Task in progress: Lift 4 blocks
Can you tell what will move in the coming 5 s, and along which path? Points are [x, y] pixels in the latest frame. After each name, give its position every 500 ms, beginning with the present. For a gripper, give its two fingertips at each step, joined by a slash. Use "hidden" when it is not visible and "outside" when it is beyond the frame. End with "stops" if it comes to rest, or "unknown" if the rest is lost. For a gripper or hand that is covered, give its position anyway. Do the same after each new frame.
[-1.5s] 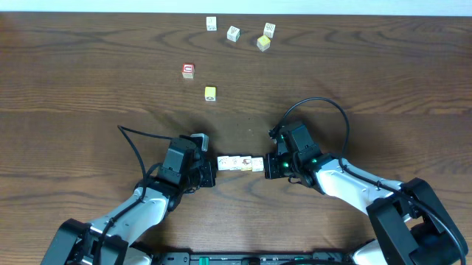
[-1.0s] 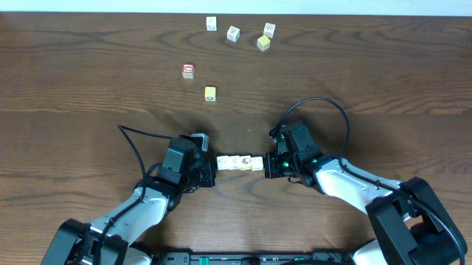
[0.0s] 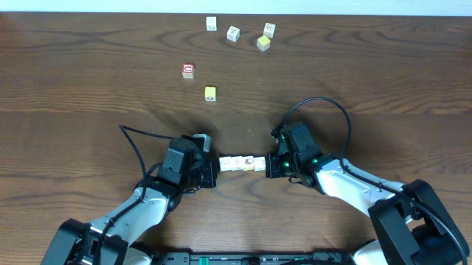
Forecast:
robot's right gripper: [266, 163]/[266, 163] [272, 165]/[272, 165] [275, 163]/[275, 163] [272, 163]/[272, 163] [270, 163]/[270, 163] [268, 162]/[268, 162] [267, 161]/[267, 161] [266, 161]/[266, 161] [264, 163]/[264, 163] stops

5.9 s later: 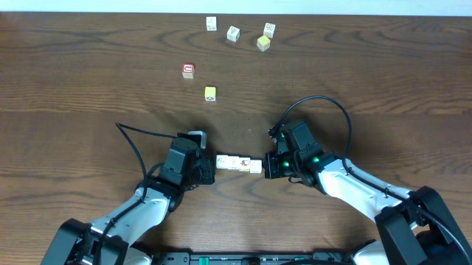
robot's right gripper: [263, 164]/[263, 164] [263, 164]/[263, 164] [263, 165]/[263, 165] [266, 167]/[266, 167] [264, 169]/[264, 169] [266, 178]/[266, 178] [261, 179]/[261, 179] [260, 176]/[260, 176] [260, 175]/[260, 175] [265, 178]/[265, 178] [267, 168]/[267, 168]

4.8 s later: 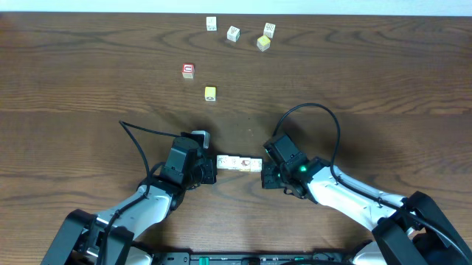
white picture block: [222, 162] [222, 162] [222, 162] [221, 161] [220, 160] [218, 159] [218, 159] [219, 156] [219, 154] stops
white number block: [234, 163] [234, 163] [233, 162] [232, 161] [232, 159] [230, 158] [230, 158] [231, 155] [231, 153] stops
white block with brown drawing: [245, 164] [245, 164] [244, 163] [244, 162] [243, 159] [241, 157] [241, 157] [242, 155] [243, 154] stops
white block with faint marking: [256, 165] [256, 165] [255, 164] [255, 162] [255, 158] [253, 155] [253, 155] [254, 154] [255, 153] stops
robot's left gripper: [214, 160]/[215, 160] [214, 160]/[215, 160] [213, 160]/[214, 160] [213, 160]/[214, 160] [214, 158]/[215, 158] [213, 158]/[214, 158] [213, 158]/[213, 158] [213, 153]/[214, 153] [213, 153]/[214, 153] [213, 149]/[214, 149] [213, 149]/[214, 149]
robot's right gripper: [269, 174]/[269, 174] [265, 166]/[265, 166] [261, 163]/[261, 163] [261, 163]/[261, 163] [261, 158]/[261, 158] [258, 154]/[258, 154] [258, 155]/[258, 155] [259, 154]/[259, 154] [259, 150]/[259, 150] stops

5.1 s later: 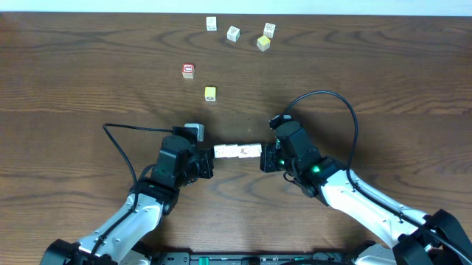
white picture block: [220, 151] [221, 148] [221, 147] [218, 149] [218, 149] [219, 147] [219, 146] [220, 141] [223, 136] stops
white number block: [232, 151] [233, 148] [232, 147] [231, 147] [230, 147] [231, 146] [231, 145] [233, 142] [235, 139] stops
white block with brown drawing: [243, 151] [245, 149] [245, 148] [243, 146] [242, 145] [243, 145] [243, 144] [245, 143] stops
white block with faint marking: [255, 150] [257, 149] [257, 147] [255, 145] [254, 143] [255, 143] [256, 143] [258, 142] stops
robot's left gripper: [213, 149]/[214, 149] [213, 146]/[214, 146] [213, 145]/[214, 145] [213, 146]/[214, 146] [213, 148]/[214, 148] [213, 146]/[214, 146] [213, 145]/[214, 145] [213, 138]/[214, 138] stops

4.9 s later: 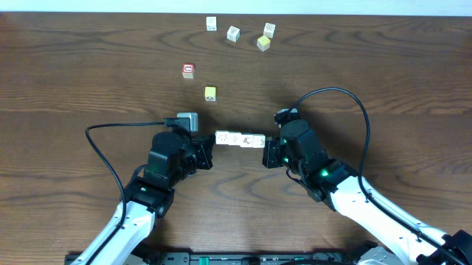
robot's right gripper: [263, 140]/[263, 140] [262, 135]/[262, 135] [261, 129]/[261, 129] stops

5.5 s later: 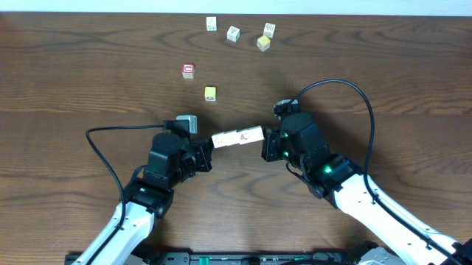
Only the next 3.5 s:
white block with brown drawing: [244, 136] [245, 138] [246, 139] [247, 139] [246, 141] [246, 143] stops
white block with faint marking: [257, 133] [258, 135] [259, 137] [259, 137] [258, 139] [258, 141] stops

